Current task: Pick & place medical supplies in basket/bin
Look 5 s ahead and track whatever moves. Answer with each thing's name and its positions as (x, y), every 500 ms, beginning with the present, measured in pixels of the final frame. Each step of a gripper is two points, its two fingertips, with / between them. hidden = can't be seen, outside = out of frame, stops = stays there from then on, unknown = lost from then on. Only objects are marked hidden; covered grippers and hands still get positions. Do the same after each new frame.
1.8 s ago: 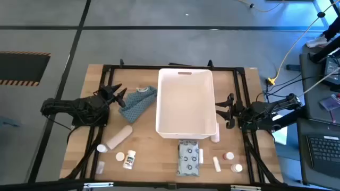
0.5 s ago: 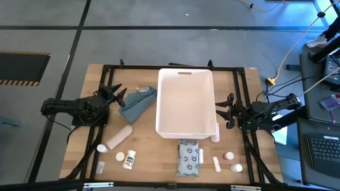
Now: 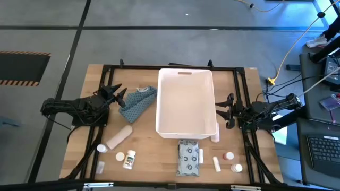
robot's right gripper: (214, 110)/(214, 104) (214, 110)/(214, 104) (214, 110)/(214, 104) (214, 110)/(214, 104) (214, 110)/(214, 104) (217, 108)/(217, 102) (222, 100)/(223, 95) (223, 112)/(227, 108) (225, 124)/(229, 120) (218, 131)/(223, 124) (212, 131)/(218, 125)

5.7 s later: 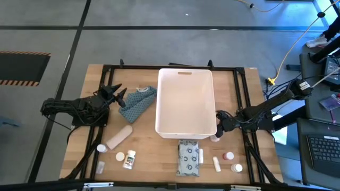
short white gauze roll: (215, 133) (222, 140) (229, 147) (213, 123) (197, 100) (187, 85) hidden hidden hidden hidden (181, 89)
robot's left gripper: (122, 84)/(127, 88) (122, 84)/(127, 88) (122, 84)/(127, 88) (122, 84)/(127, 88) (122, 84)/(127, 88) (123, 85)/(127, 89) (123, 85)/(128, 89) (123, 85)/(128, 89) (123, 85)/(128, 90) (124, 86)/(128, 90) (128, 89)/(131, 93)
robot's right gripper: (210, 132)/(214, 128) (213, 136)/(215, 133) (225, 149)/(226, 144) (228, 149)/(222, 143) (198, 96)/(200, 89) (179, 88)/(180, 81) (179, 93)/(179, 87) (182, 89)/(182, 83) (185, 91)/(184, 81) (183, 84)/(187, 72) (203, 98)/(207, 84)

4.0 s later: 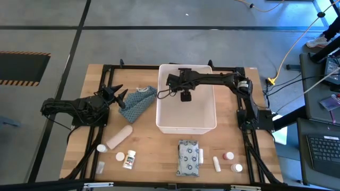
robot's left gripper: (123, 85)/(128, 90) (124, 86)/(128, 90) (128, 89)/(131, 93) (131, 94)/(132, 100) (146, 104)/(145, 112) (132, 122)/(134, 128) (123, 126)/(126, 132) (121, 127)/(126, 134) (117, 126)/(125, 133) (118, 124)/(126, 132) (120, 124)/(127, 131)
robot's right gripper: (185, 91)/(184, 81) (183, 84)/(187, 72) (203, 98)/(207, 84) (222, 112)/(222, 99) (226, 106)/(227, 95) (223, 110)/(224, 98) stops

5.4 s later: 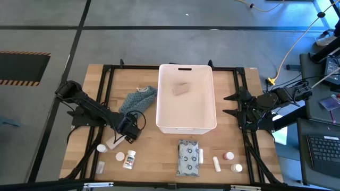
long white gauze roll: (119, 137) (119, 138) (120, 137) (123, 131) (125, 127) hidden hidden hidden hidden hidden hidden
robot's left gripper: (121, 127)/(129, 135) (120, 128)/(127, 136) (124, 130)/(127, 135) (128, 127)/(129, 131) (142, 107)/(144, 112) (170, 82)/(171, 88) (189, 82)/(189, 87) (183, 87)/(183, 92) (183, 86)/(183, 93) (183, 81)/(183, 88) (183, 82)/(183, 90)

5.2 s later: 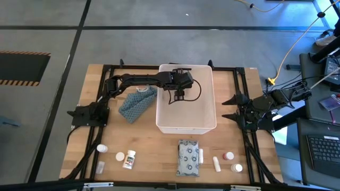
robot's left gripper: (182, 80)/(182, 90) (184, 67)/(185, 78) (182, 63)/(185, 75) (159, 72)/(163, 83) (157, 75)/(161, 86) stops
robot's right gripper: (221, 116)/(222, 104) (221, 115)/(222, 105) (225, 126)/(221, 116) (218, 131)/(220, 123) (215, 149)/(222, 141) (210, 168)/(218, 160) (208, 170)/(217, 163) (211, 168)/(220, 161) (213, 165)/(219, 161) (213, 164)/(217, 162) (214, 163)/(216, 162)

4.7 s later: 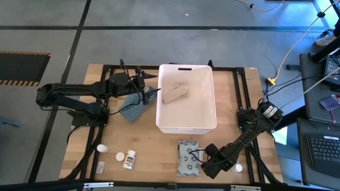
small thin white roll: hidden hidden hidden (185, 116) hidden hidden hidden hidden hidden hidden (188, 88)
robot's left gripper: (158, 76)/(161, 88) (158, 76)/(161, 88) (158, 76)/(161, 88) (158, 76)/(161, 88) (155, 81)/(158, 92) (144, 79)/(147, 90) stops
robot's right gripper: (213, 164)/(216, 162) (214, 164)/(215, 163) (202, 174)/(203, 172) (187, 139)/(187, 137) (184, 89)/(185, 87) (185, 87)/(186, 86) (185, 89)/(185, 88) (185, 91)/(186, 86) (185, 87)/(187, 79) (190, 93)/(193, 86) (197, 130)/(201, 121)

